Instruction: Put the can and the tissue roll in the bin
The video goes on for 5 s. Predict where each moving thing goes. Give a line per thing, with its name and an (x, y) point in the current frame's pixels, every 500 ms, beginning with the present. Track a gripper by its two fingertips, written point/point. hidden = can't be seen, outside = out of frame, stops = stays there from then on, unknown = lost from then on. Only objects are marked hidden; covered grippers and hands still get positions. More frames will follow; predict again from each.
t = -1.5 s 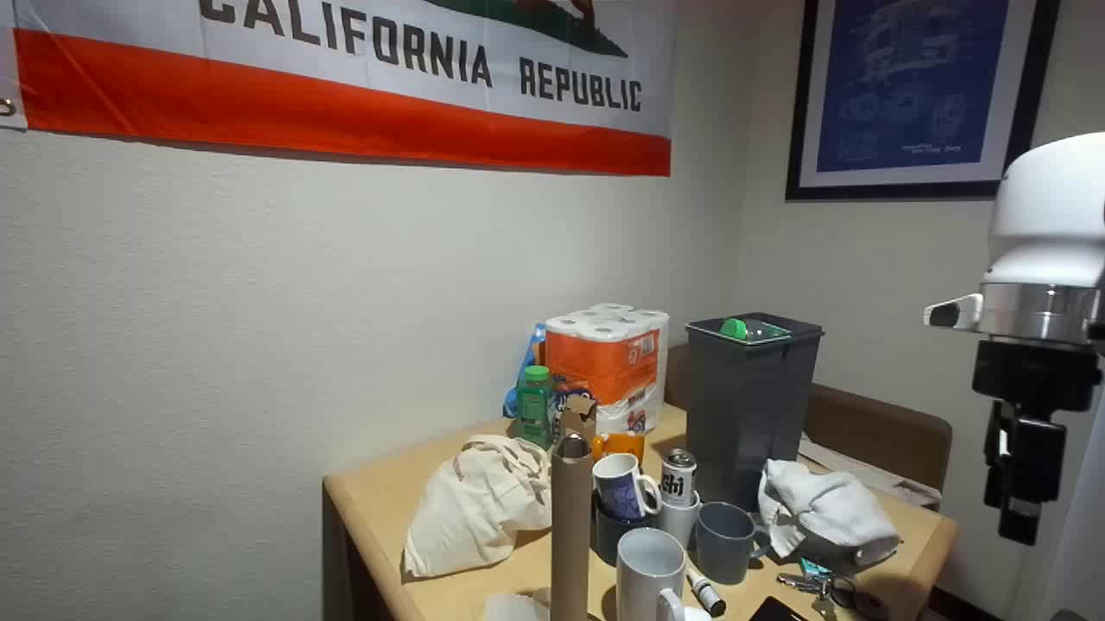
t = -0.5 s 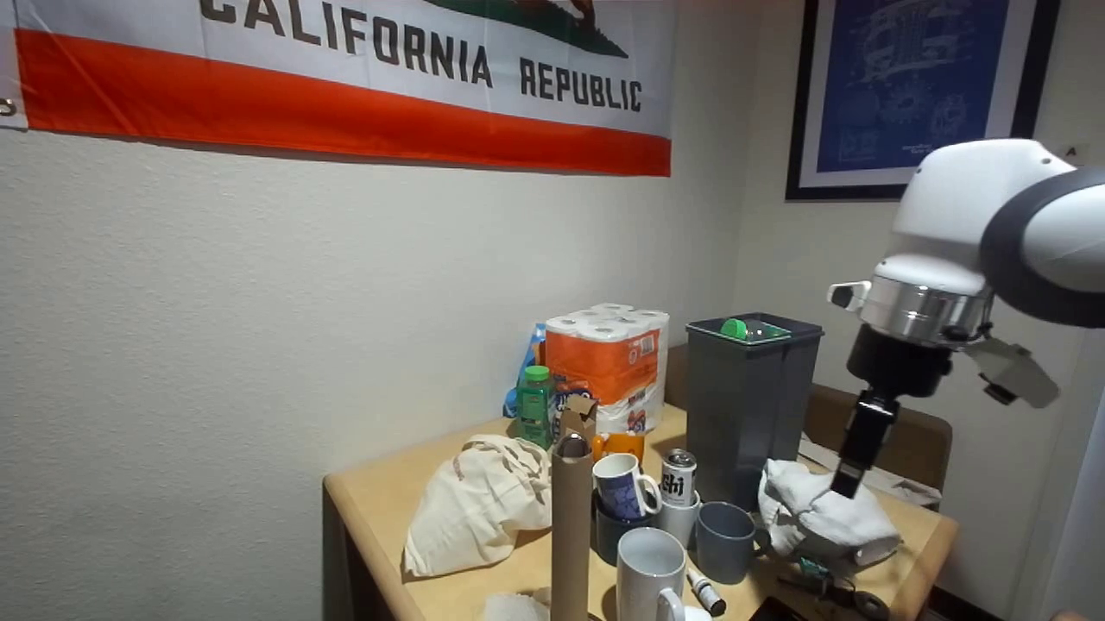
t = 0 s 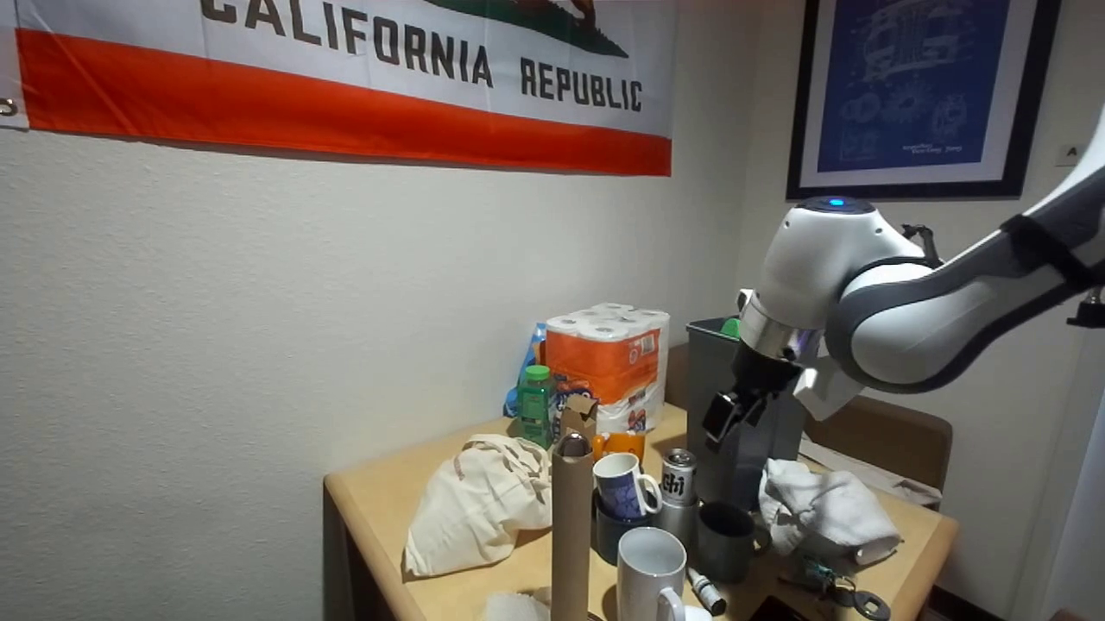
white and silver drink can: (677, 495) (677, 495) (677, 495) (675, 493) (672, 489) (672, 449) (685, 363) (722, 265) (736, 246) (724, 284) (718, 304)
gripper: (748, 422)/(714, 446) (728, 421)/(688, 438) (710, 447)/(668, 458) (703, 455)/(666, 463) (695, 459)/(668, 464) (681, 424)/(653, 431) (698, 311)/(667, 325) (744, 181)/(708, 194) (763, 211)/(729, 220) (742, 259)/(710, 264) (739, 279)/(707, 282)

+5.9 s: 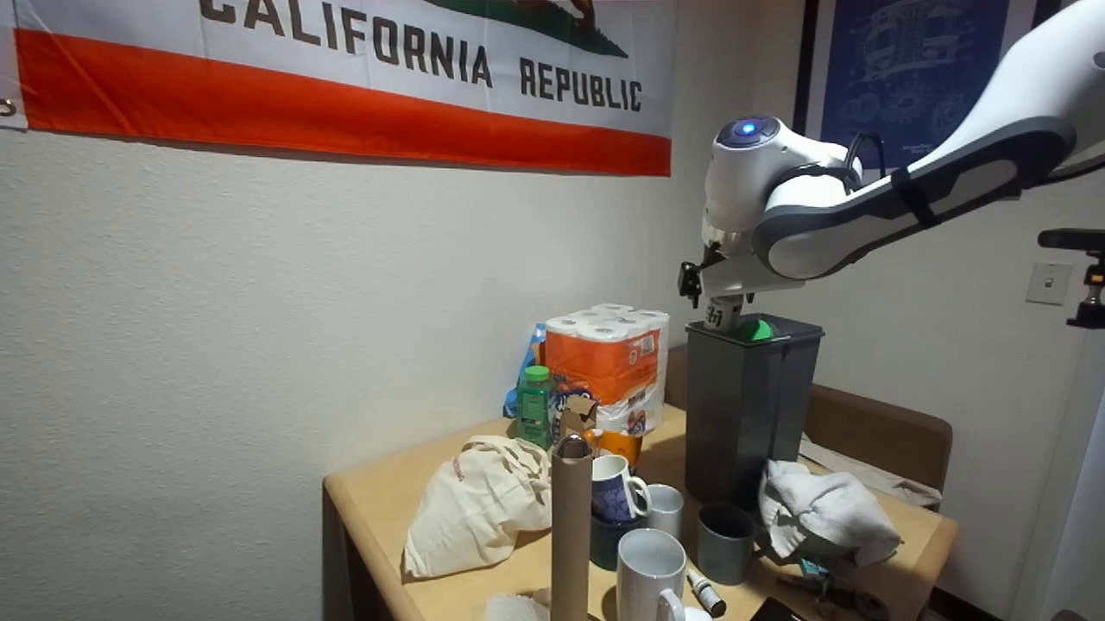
brown cardboard tissue roll: (570, 552) (570, 552) (570, 552) (570, 552) (570, 552) (570, 552) (570, 552) (573, 550) (575, 542) (574, 528) (572, 483)
gripper: (746, 298)/(697, 303) (718, 272)/(667, 282) (667, 307)/(615, 319) (646, 386)/(598, 402) (633, 411)/(588, 426) (629, 425)/(584, 441) (621, 433)/(575, 450) (610, 445)/(582, 456) (590, 450)/(589, 450) (588, 440)/(587, 440) (586, 392)/(585, 392)

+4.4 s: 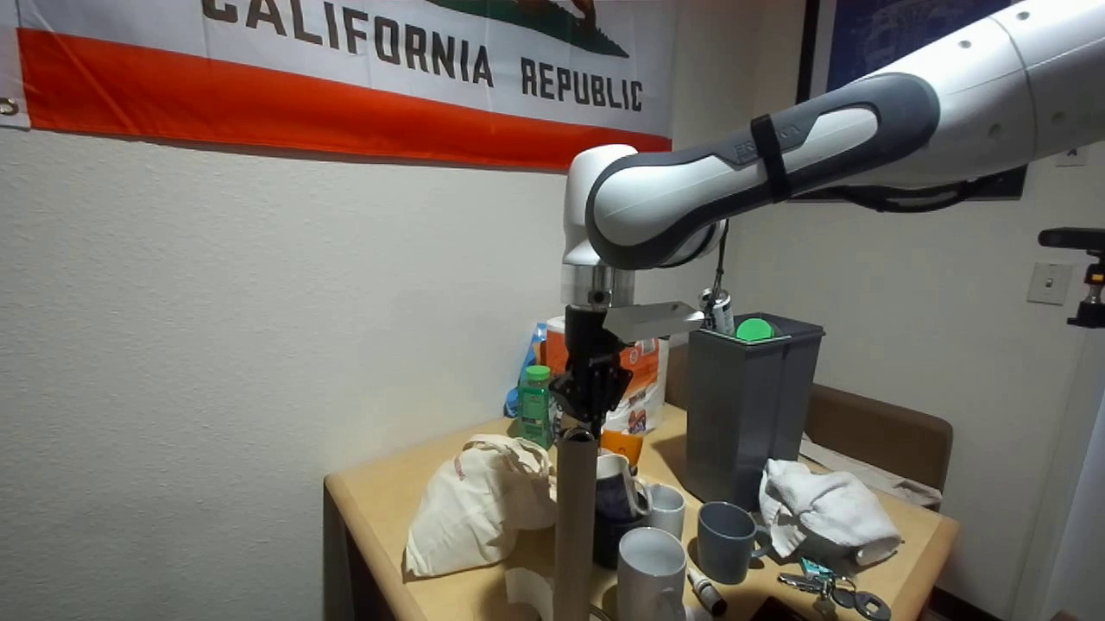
brown cardboard tissue roll: (575, 536) (572, 495) (573, 435) (584, 359) (584, 286) (604, 238) (638, 211) (706, 211) (751, 230) (768, 265) (778, 294)
gripper: (589, 444)/(588, 445) (585, 404)/(585, 404) (588, 338)/(587, 338) (600, 258)/(599, 258) (607, 183)/(606, 183) (629, 132)/(628, 132) (655, 146)/(654, 146) (719, 147)/(719, 147) (761, 166)/(761, 167) (768, 205)/(767, 205) (777, 243)/(776, 243)

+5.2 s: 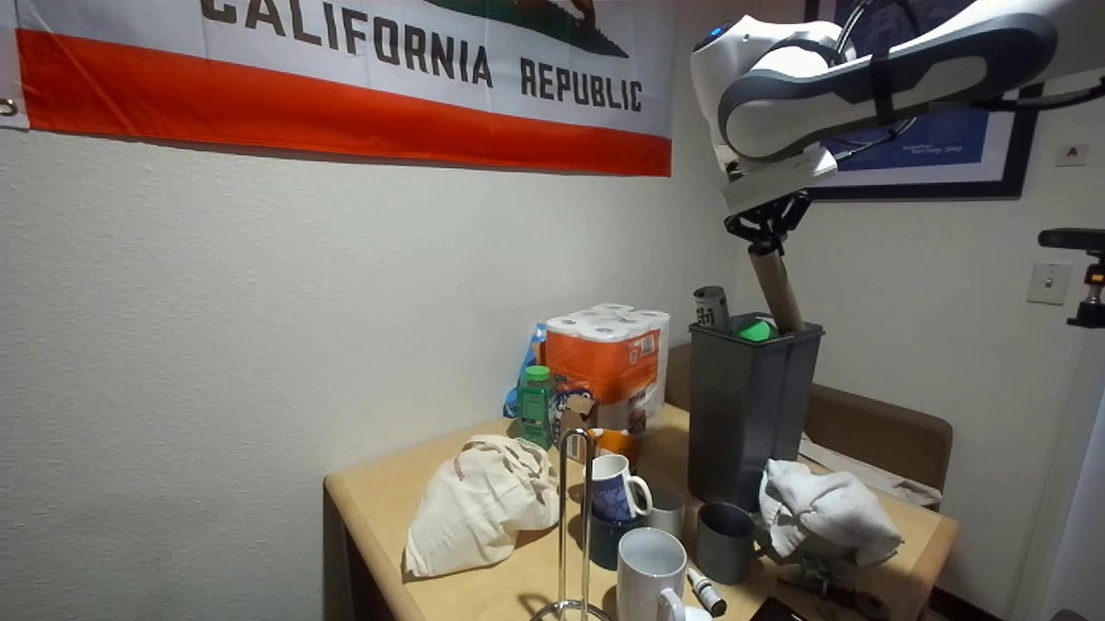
brown cardboard tissue roll: (782, 305) (782, 312) (775, 307) (770, 314) (765, 321) (809, 458) (804, 470) stops
gripper: (778, 253)/(777, 253) (775, 260)/(772, 261) (786, 270)/(752, 280) (781, 262)/(728, 278) (762, 245)/(707, 258) (721, 275)/(666, 285) (682, 340)/(630, 347) (672, 402)/(623, 413) (660, 433)/(612, 443) (661, 452)/(616, 463) (654, 471)/(622, 479)

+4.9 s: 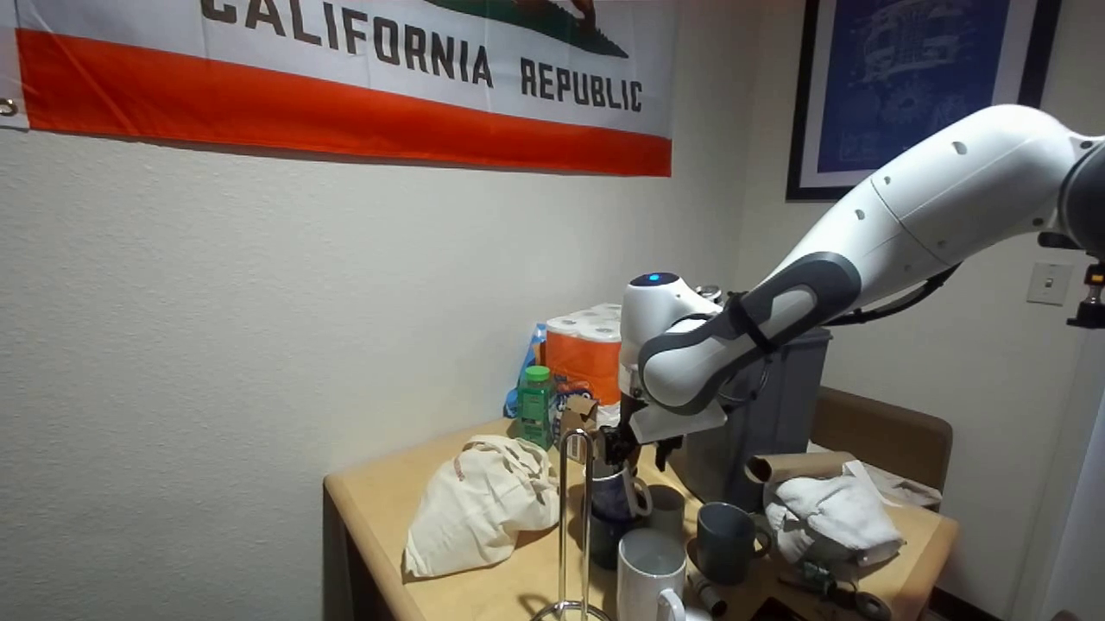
blue and white patterned mug: (613, 488) (614, 487) (620, 467) (627, 443) (642, 435) (700, 529) (723, 618) hidden hidden hidden hidden
gripper: (658, 466)/(619, 475) (639, 473)/(627, 477) (629, 466)/(625, 467) (624, 416)/(620, 417) (656, 404)/(651, 406) (713, 491)/(708, 493) (731, 607)/(727, 611) outside outside outside outside

